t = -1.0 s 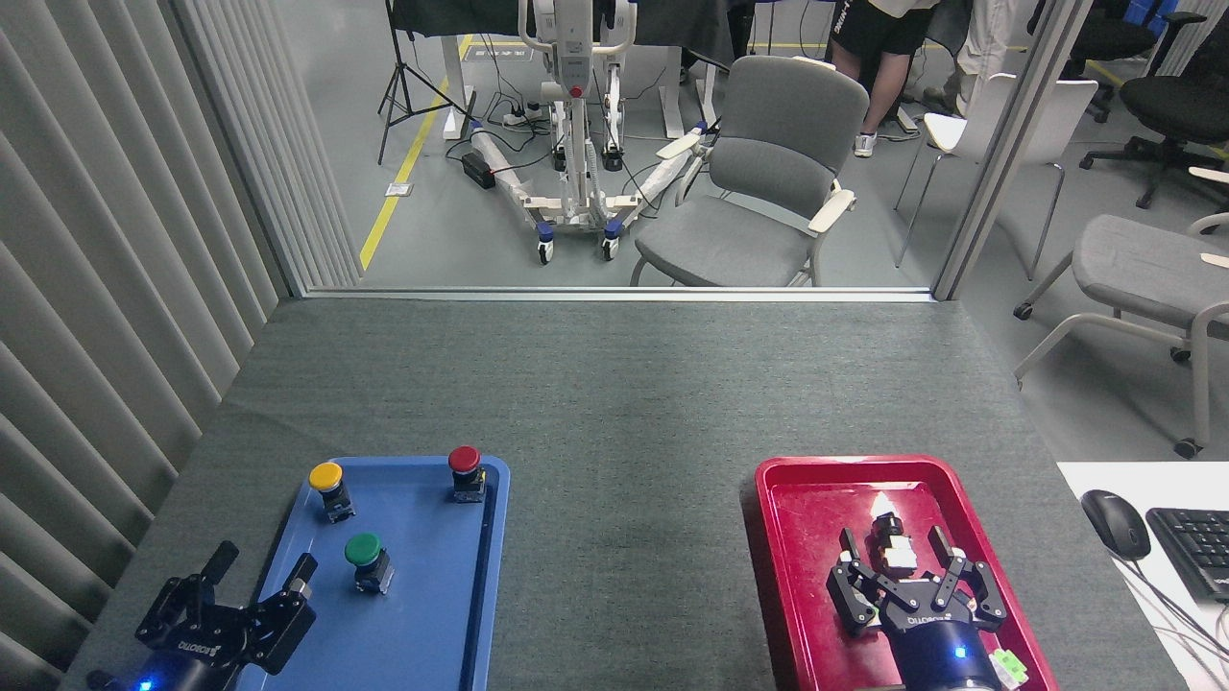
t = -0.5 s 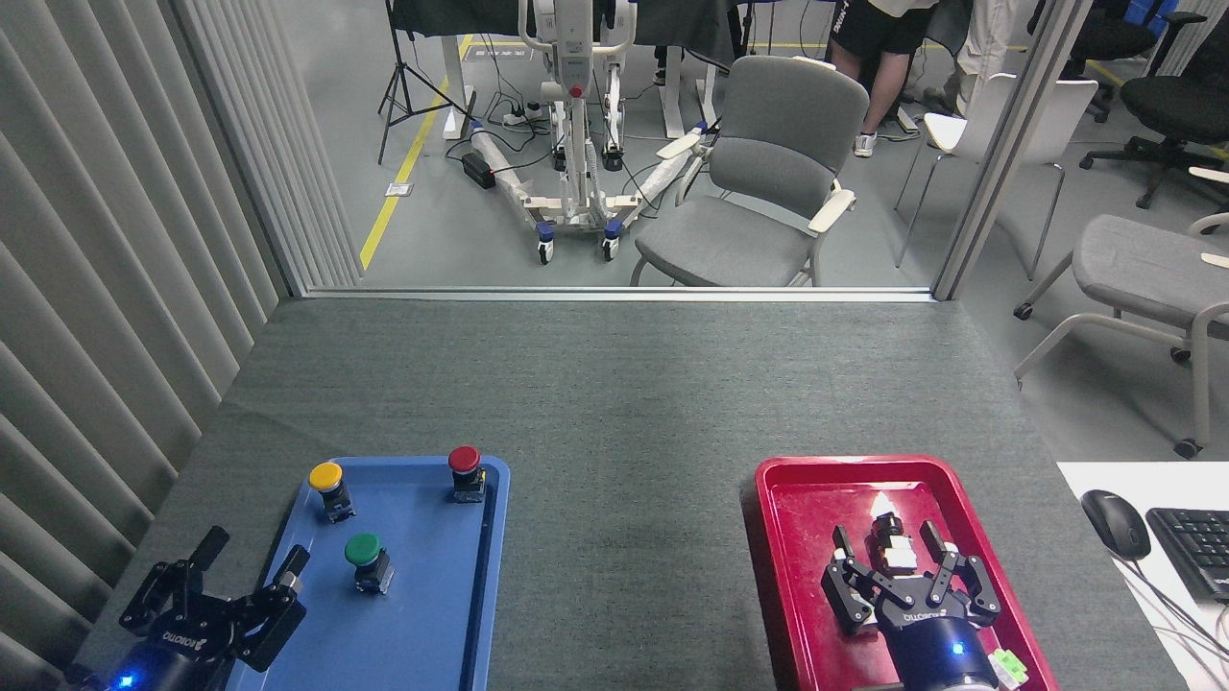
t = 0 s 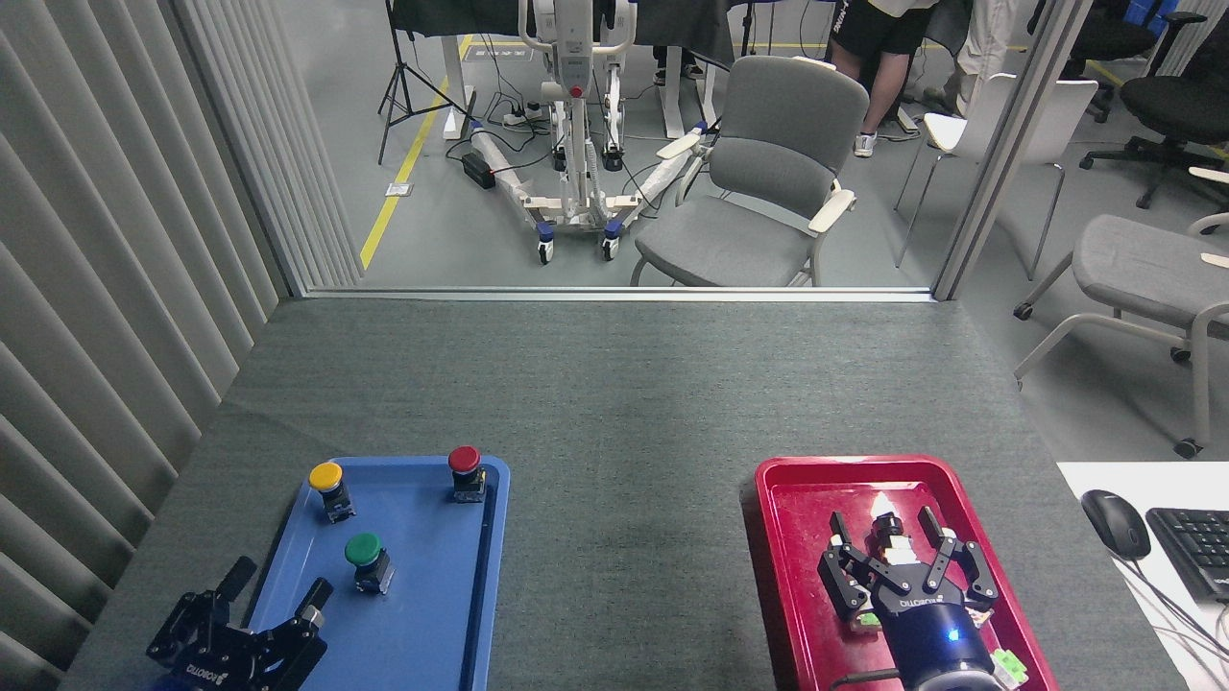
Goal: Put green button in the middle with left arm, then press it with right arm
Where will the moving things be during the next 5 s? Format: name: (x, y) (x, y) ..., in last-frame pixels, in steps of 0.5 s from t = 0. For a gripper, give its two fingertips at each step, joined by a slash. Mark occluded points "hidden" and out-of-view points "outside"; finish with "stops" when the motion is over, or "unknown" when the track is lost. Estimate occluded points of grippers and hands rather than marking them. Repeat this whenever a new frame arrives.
green push button: (367, 562) (367, 562) (367, 562) (367, 562) (367, 562) (367, 562) (504, 553) (620, 558) (627, 570) stops
robot's left gripper: (251, 552)/(320, 571) (242, 549)/(312, 570) (248, 564)/(317, 582) (326, 572)/(389, 595) (354, 550)/(412, 570) (376, 553)/(376, 553) (508, 544)/(508, 544) (633, 549)/(633, 549) (611, 543)/(662, 596) (459, 513)/(517, 559) (262, 514)/(339, 532)
robot's right gripper: (920, 507)/(838, 514) (900, 500)/(818, 506) (886, 507)/(804, 514) (881, 507)/(800, 514) (883, 513)/(801, 521) (901, 518)/(818, 526) (900, 530)/(817, 539) (853, 528)/(776, 545) (729, 517)/(716, 522) (660, 517)/(660, 517) (624, 542)/(623, 543)

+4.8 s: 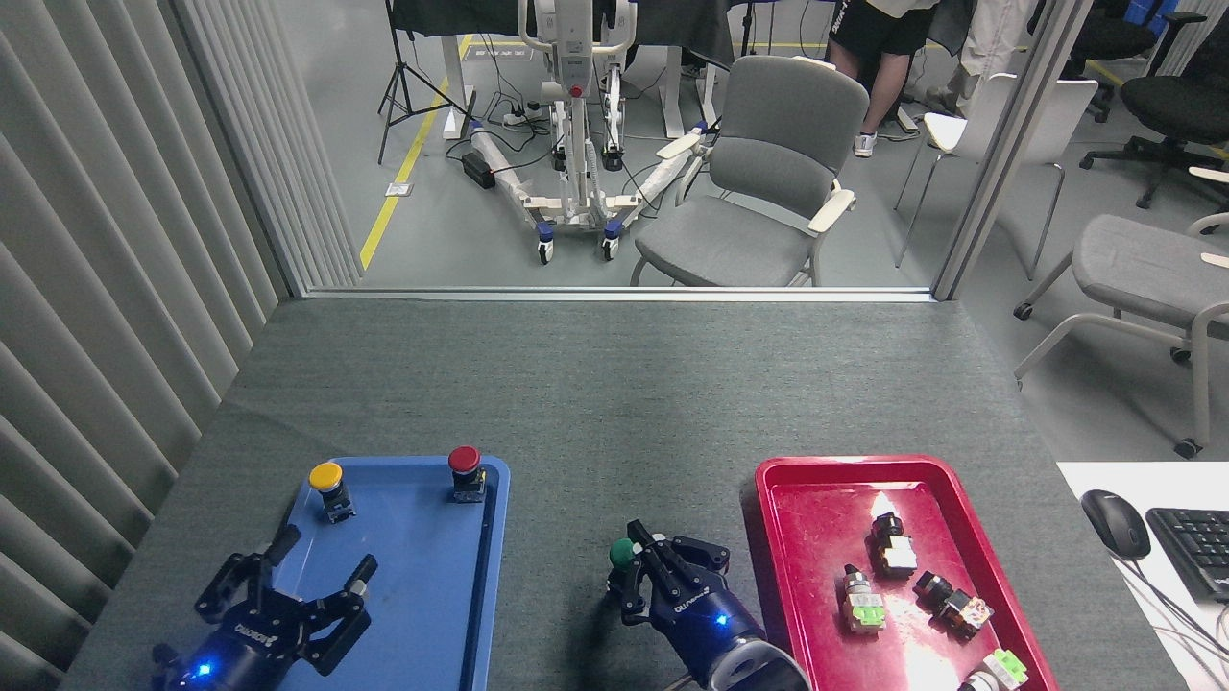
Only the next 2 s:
robot's left gripper: (299, 521)/(369, 548) (251, 505)/(329, 519) (253, 492)/(331, 504) (271, 505)/(346, 513) (289, 486)/(362, 492)
robot's right gripper: (632, 528)/(632, 528) (621, 547)/(620, 547) (670, 522)/(601, 554) (782, 515)/(704, 528) (883, 544)/(799, 551)

